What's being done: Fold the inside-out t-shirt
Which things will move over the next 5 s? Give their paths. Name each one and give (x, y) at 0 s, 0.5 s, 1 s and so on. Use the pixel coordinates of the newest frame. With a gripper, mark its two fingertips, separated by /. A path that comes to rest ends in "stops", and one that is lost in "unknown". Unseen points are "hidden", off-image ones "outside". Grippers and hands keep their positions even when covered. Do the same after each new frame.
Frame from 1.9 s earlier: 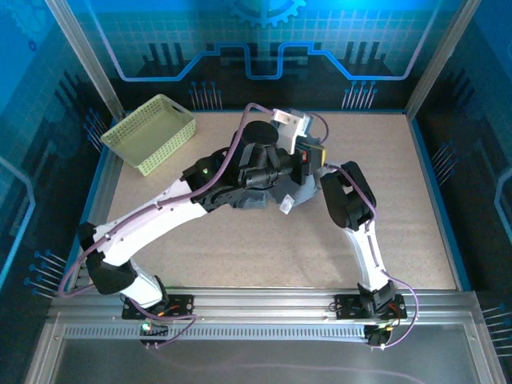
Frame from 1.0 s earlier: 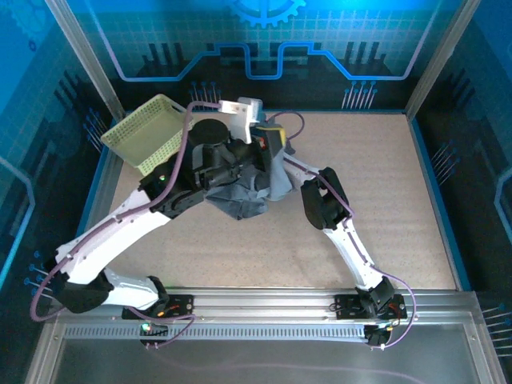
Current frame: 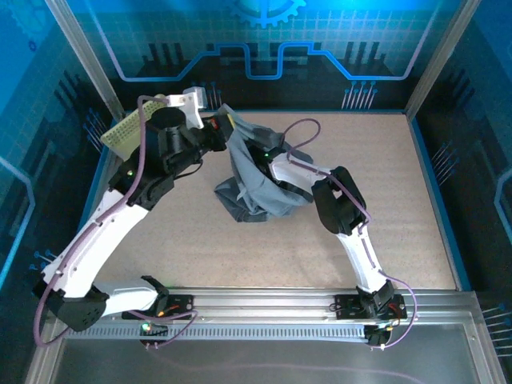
grey-blue t-shirt: (259, 170) (260, 176) (260, 187) (261, 198) (257, 202) (252, 204) (253, 211) (262, 210) (262, 213) (268, 185) (284, 203)
robot's left gripper: (230, 118)/(231, 117) (229, 125)/(229, 125) (215, 145)/(215, 145) (223, 178)/(233, 177) (241, 174)/(263, 178) (253, 156)/(255, 156) (225, 180)/(247, 178) (240, 182)/(264, 184) (261, 191)/(272, 193) (264, 146)/(264, 146) (250, 168)/(251, 168)
robot's right gripper: (274, 186)/(296, 193) (282, 194)/(290, 196) (290, 200)/(291, 200) (273, 191)/(273, 191) (266, 192)/(266, 192) (261, 204)/(262, 204) (272, 192)/(272, 192) (280, 188)/(280, 188) (282, 190)/(283, 189) (310, 160)/(310, 159) (302, 169)/(308, 169)

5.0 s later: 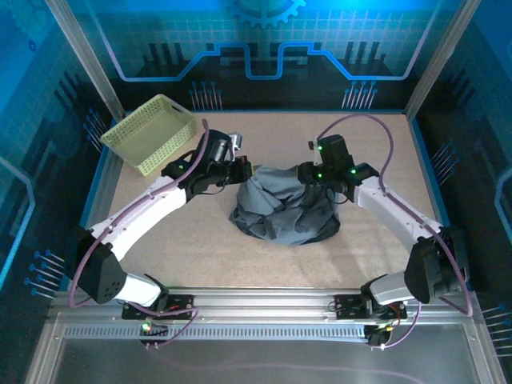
grey-blue t-shirt: (285, 205) (278, 205) (264, 195) (264, 195) (264, 202) (264, 204) (266, 203) (270, 201) (271, 208) stops
robot's left gripper: (250, 169)/(250, 169) (244, 171)/(245, 171) (222, 146)/(223, 146) (202, 146)/(203, 146) (211, 206)/(211, 206) (210, 209)/(211, 208) (209, 208)/(211, 207) (219, 187)/(220, 187) (206, 197)/(222, 192) (231, 202)/(249, 201) (239, 202)/(244, 202)
robot's right gripper: (301, 171)/(309, 171) (279, 216)/(302, 211) (299, 224)/(300, 224) (329, 190)/(344, 191) (266, 205)/(288, 195) (243, 201)/(256, 192) (255, 187)/(256, 187) (287, 178)/(288, 177) (286, 184)/(287, 184) (286, 179)/(286, 179) (288, 180)/(289, 180)

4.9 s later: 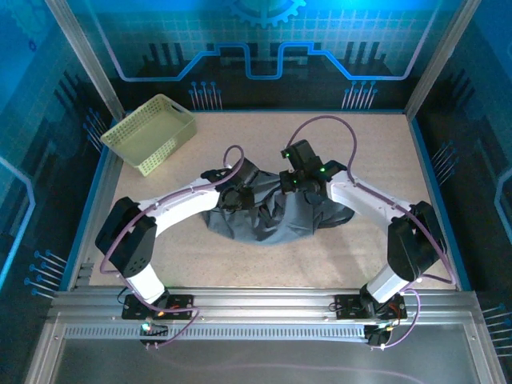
robot's left gripper: (238, 203)/(247, 202) (239, 193)/(239, 193) (230, 179)/(231, 179) (227, 184)/(227, 184) (228, 187)/(228, 187) (223, 187)/(223, 186) (225, 183)/(226, 183) (227, 180)/(241, 177) (244, 201)/(260, 201) (249, 204)/(263, 203) (255, 200)/(257, 200)
robot's right gripper: (287, 180)/(288, 180) (295, 175)/(295, 175) (285, 173)/(299, 168) (261, 215)/(271, 210) (261, 204)/(269, 201) (266, 194)/(267, 194) (285, 208)/(286, 207) (289, 199)/(297, 198) (290, 201)/(300, 199) (289, 210)/(295, 209) (291, 211)/(291, 211)

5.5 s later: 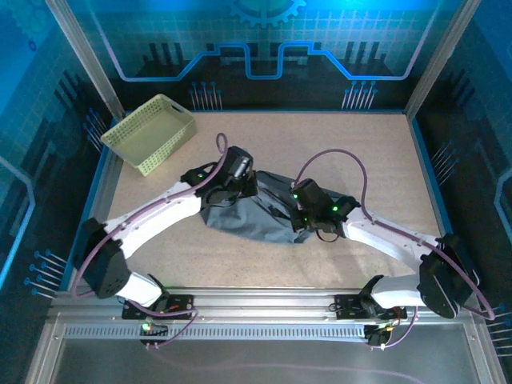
robot's left gripper: (252, 185)/(252, 185) (240, 177)/(240, 177) (253, 179)/(260, 179) (239, 184)/(254, 181) (256, 204)/(269, 202) (267, 205)/(276, 203) (260, 214)/(260, 214) (267, 214)/(267, 214) stops
robot's right gripper: (297, 215)/(297, 215) (290, 209)/(291, 209) (289, 215)/(306, 211) (270, 203)/(287, 197) (288, 191)/(289, 191) (287, 191)/(288, 191) (297, 196)/(299, 197) (277, 203)/(287, 200) (279, 211)/(289, 209) (283, 207)/(284, 206) (292, 199)/(292, 199)

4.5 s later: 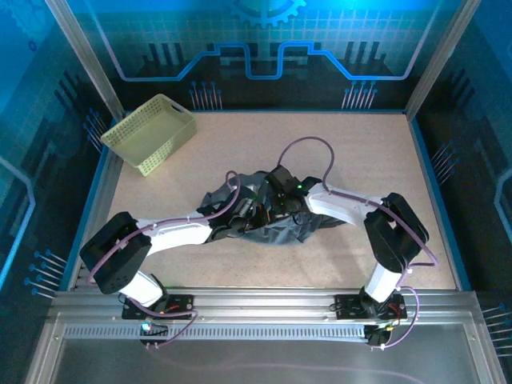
robot's left gripper: (266, 217)/(266, 217) (266, 217)/(266, 217) (271, 224)/(271, 224) (271, 227)/(272, 227) (271, 227)/(272, 227) (271, 224)/(274, 223) (265, 217)/(275, 218) (273, 210)/(291, 217) (278, 207)/(281, 207) (268, 217)/(268, 217) (259, 226)/(261, 226)
robot's right gripper: (282, 207)/(284, 207) (291, 198)/(292, 198) (312, 225)/(319, 224) (306, 228)/(322, 227) (310, 229)/(311, 229) (316, 205)/(317, 205) (317, 204)/(318, 204) (289, 186)/(289, 185) (289, 179)/(289, 179) (276, 177)/(288, 173) (269, 204)/(278, 201)

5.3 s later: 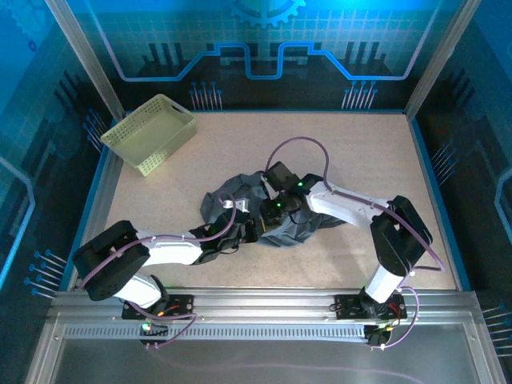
robot's right gripper: (266, 214)/(275, 211) (274, 206)/(279, 205) (274, 201)/(276, 200) (271, 204)/(275, 203) (296, 199)/(299, 198) (282, 196)/(290, 194) (281, 199)/(288, 197) (281, 202)/(288, 200) (283, 202)/(287, 201) (280, 196)/(280, 196) (296, 192)/(297, 192)

